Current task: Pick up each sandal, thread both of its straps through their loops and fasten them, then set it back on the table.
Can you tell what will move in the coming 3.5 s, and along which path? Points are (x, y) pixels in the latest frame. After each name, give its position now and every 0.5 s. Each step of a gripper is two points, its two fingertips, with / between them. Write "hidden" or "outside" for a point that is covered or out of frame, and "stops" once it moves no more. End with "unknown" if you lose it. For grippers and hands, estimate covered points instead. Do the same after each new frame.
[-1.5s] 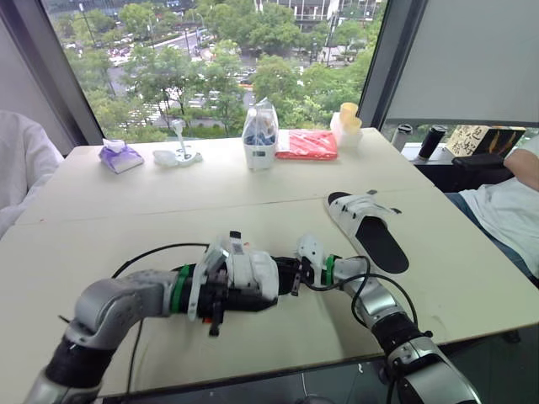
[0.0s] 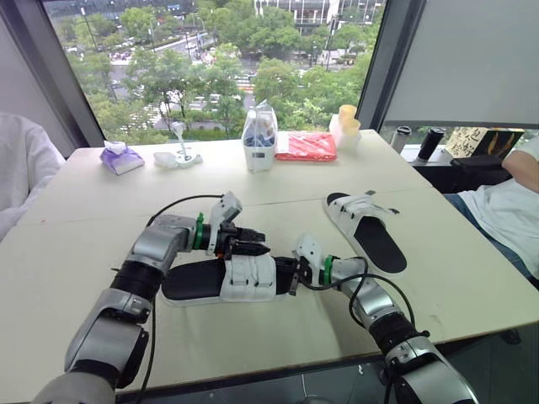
white sandal with black sole: (232, 278) (232, 278) (232, 278) (237, 276) (241, 273) (245, 269) (232, 207) (210, 208)
left gripper: (265, 237)/(270, 250) (269, 229)/(269, 237) (260, 241)/(263, 249) (232, 205)/(252, 219) (249, 228)/(261, 236) (265, 252)/(271, 254) (246, 187)/(251, 186) (223, 174)/(227, 176)
right gripper: (269, 259)/(270, 271) (269, 259)/(270, 271) (269, 259)/(270, 271) (275, 257)/(275, 264) (297, 269)/(297, 275) (320, 282)/(319, 286) (320, 276)/(319, 280) (309, 275)/(308, 278)

